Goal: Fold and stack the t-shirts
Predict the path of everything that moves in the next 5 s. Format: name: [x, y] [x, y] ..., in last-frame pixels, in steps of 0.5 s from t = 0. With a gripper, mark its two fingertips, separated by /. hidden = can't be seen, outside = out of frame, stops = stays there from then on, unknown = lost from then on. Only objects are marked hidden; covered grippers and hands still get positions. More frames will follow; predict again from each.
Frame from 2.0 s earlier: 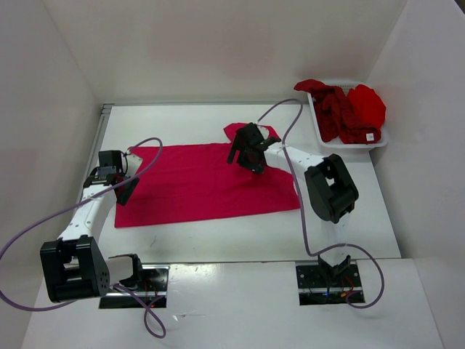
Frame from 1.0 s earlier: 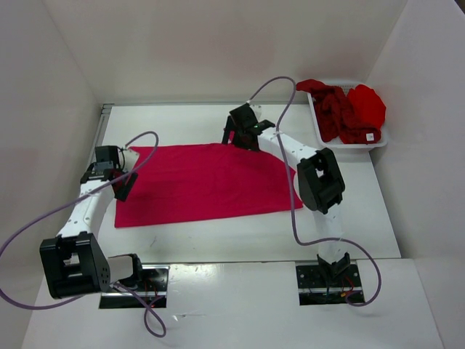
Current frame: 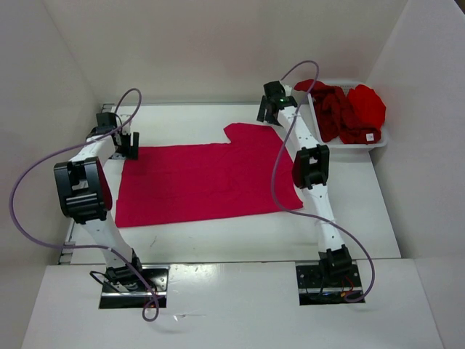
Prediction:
crimson t-shirt: [210, 179] [210, 178] [210, 178] [210, 178] [207, 184] [208, 189] stops
robot's left gripper: [117, 158]/[136, 158] [121, 156]/[139, 155] [121, 150]/[139, 149] [137, 147]/[137, 147] [130, 151]/[130, 151] [129, 169]/[129, 169] [124, 188]/[124, 188] [121, 190]/[122, 190] [116, 189]/[129, 197] [106, 184]/[124, 190] [117, 187]/[122, 189]
robot's right gripper: [264, 122]/[282, 126] [262, 128]/[264, 128] [260, 128]/[260, 128] [262, 121]/[262, 121] [280, 140]/[280, 140] [280, 171]/[280, 171] [282, 177]/[282, 177] [281, 180]/[281, 180] [278, 186]/[297, 187] [276, 180]/[294, 182] [279, 197]/[289, 200]

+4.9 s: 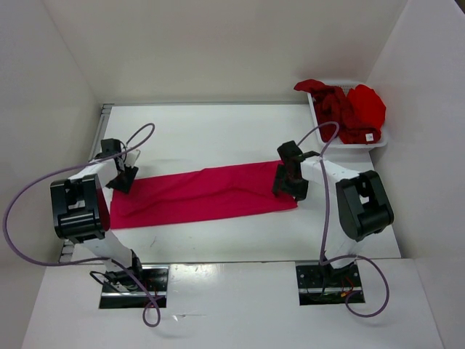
crimson t-shirt: [206, 195] [208, 185] [217, 181] [217, 180] [217, 180] [217, 180] [217, 180] [218, 178] [219, 163] [217, 173] [217, 177]
robot's left gripper: [111, 187]/[124, 192] [130, 173]/[130, 173] [126, 158]/[141, 164] [129, 187]/[141, 196] [136, 190]/[139, 192] [139, 184]/[139, 184] [139, 184]/[139, 184] [136, 159]/[136, 159] [136, 136]/[136, 136] [137, 162]/[137, 162] [132, 170]/[132, 170]
robot's right gripper: [277, 196]/[294, 200] [290, 193]/[290, 193] [294, 181]/[304, 186] [291, 176]/[301, 180] [289, 174]/[299, 178] [283, 164]/[294, 168] [284, 171]/[285, 171] [286, 149]/[286, 149] [285, 113]/[285, 113] [288, 155]/[288, 155] [286, 161]/[286, 161]

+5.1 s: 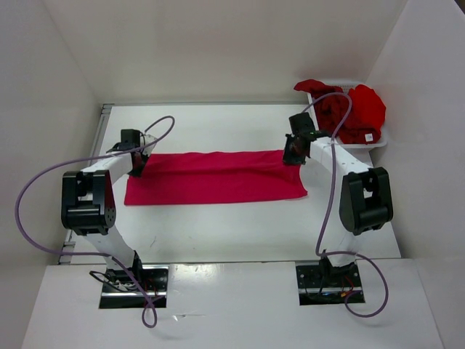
robot's left gripper: [132, 173]/[132, 173] [132, 176]/[133, 177] [126, 163]/[142, 171] [126, 163]/[142, 170] [125, 163]/[142, 170] [125, 164]/[141, 171] [125, 164]/[141, 171] [125, 164]/[141, 172] [124, 165]/[141, 172] [133, 164]/[150, 173] [152, 161]/[168, 172]
robot's right gripper: [285, 164]/[285, 164] [282, 170]/[282, 170] [269, 166]/[280, 167] [249, 163]/[263, 163] [252, 160]/[262, 161] [259, 167]/[260, 167] [258, 174]/[258, 174] [250, 186]/[250, 186] [250, 186]/[255, 186] [267, 176]/[286, 181] [291, 174]/[302, 182]

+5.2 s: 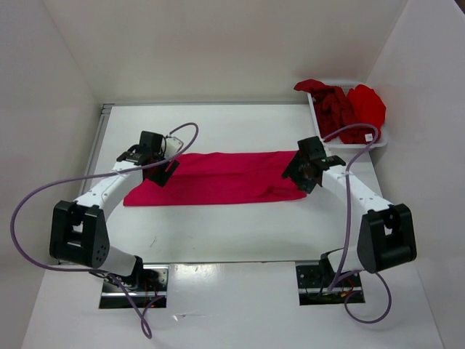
robot's left gripper: [147, 169]/[162, 180] [115, 175]/[134, 178] [131, 171]/[143, 171] [133, 176]/[144, 175] [131, 177]/[142, 176] [138, 178]/[138, 178] [138, 177]/[138, 177] [132, 154]/[132, 154] [132, 149]/[132, 149] [131, 172]/[131, 172] [127, 177]/[132, 177]
robot's right gripper: [284, 178]/[297, 188] [279, 180]/[292, 188] [279, 179]/[291, 188] [279, 180]/[291, 188] [280, 180]/[292, 188] [279, 181]/[293, 190] [283, 189]/[283, 189] [279, 154]/[279, 154] [291, 142]/[291, 142] [290, 168]/[290, 168] [286, 174]/[298, 179]

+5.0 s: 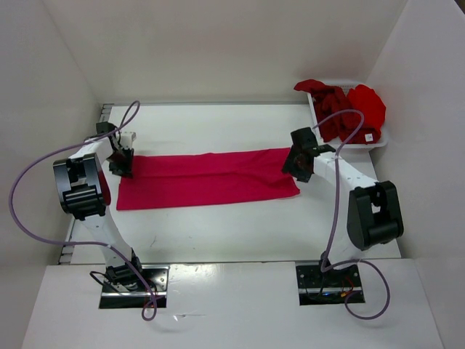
robot's right gripper: [286, 173]/[297, 178] [251, 176]/[257, 176] [250, 187]/[255, 186] [252, 183]/[257, 181] [252, 181]/[256, 180] [249, 183]/[254, 181] [255, 181]/[258, 180] [258, 180]/[258, 180] [254, 181]/[254, 181] [242, 190]/[242, 190] [232, 194]/[246, 190]

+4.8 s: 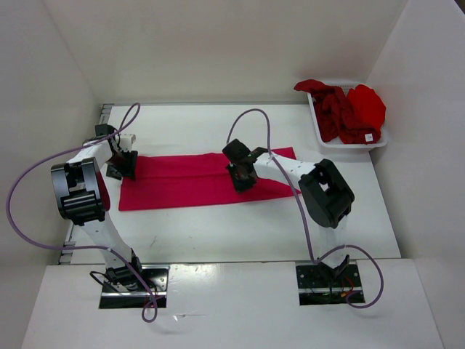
crimson t-shirt: [209, 179] [209, 179] [209, 179] [208, 179] [201, 177] [198, 173] [198, 172] [199, 172] [200, 169] [206, 164] [206, 164]
robot's left gripper: [122, 179]/[134, 180] [115, 171]/[132, 172] [114, 158]/[133, 159] [122, 167]/[133, 168] [118, 178]/[126, 180] [133, 200]/[143, 208] [130, 196]/[143, 206] [110, 200]/[126, 205] [110, 194]/[127, 199] [134, 191]/[148, 199] [140, 195]/[147, 198]
robot's right gripper: [237, 192]/[241, 191] [234, 175]/[252, 173] [278, 178]/[295, 186] [292, 186]/[303, 194] [283, 168]/[283, 168] [267, 122]/[273, 124] [267, 129]/[283, 133] [267, 135]/[279, 142] [265, 127]/[265, 127] [264, 108]/[279, 113] [257, 104]/[276, 106]

